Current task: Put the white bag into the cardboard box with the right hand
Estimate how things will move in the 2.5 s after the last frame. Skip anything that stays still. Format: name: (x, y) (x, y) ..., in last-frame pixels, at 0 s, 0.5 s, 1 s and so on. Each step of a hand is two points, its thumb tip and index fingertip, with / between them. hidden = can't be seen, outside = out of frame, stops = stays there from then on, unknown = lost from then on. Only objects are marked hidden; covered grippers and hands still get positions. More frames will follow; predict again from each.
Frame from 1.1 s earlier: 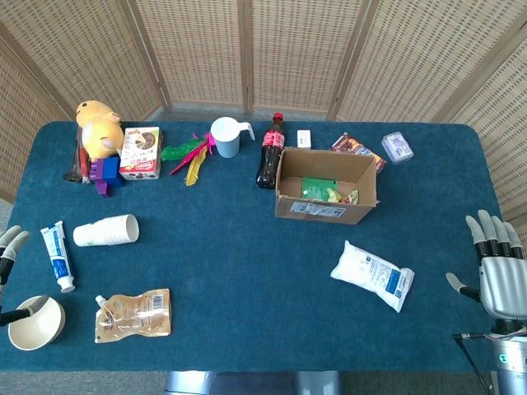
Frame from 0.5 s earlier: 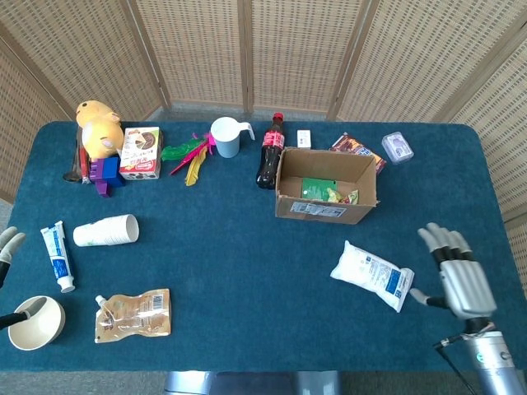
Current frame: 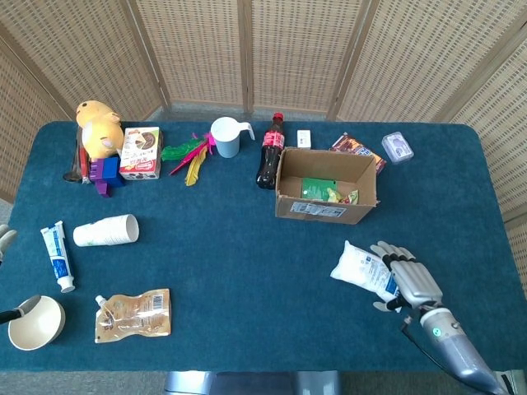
white bag with blue print: (372, 276) (372, 275) (375, 262) (377, 208) (351, 176) (346, 179)
right robot hand: (375, 304)/(371, 247) (360, 290)/(359, 241) (365, 271)/(366, 233) (368, 223)/(365, 177) (338, 189)/(324, 145) (331, 193)/(315, 141)

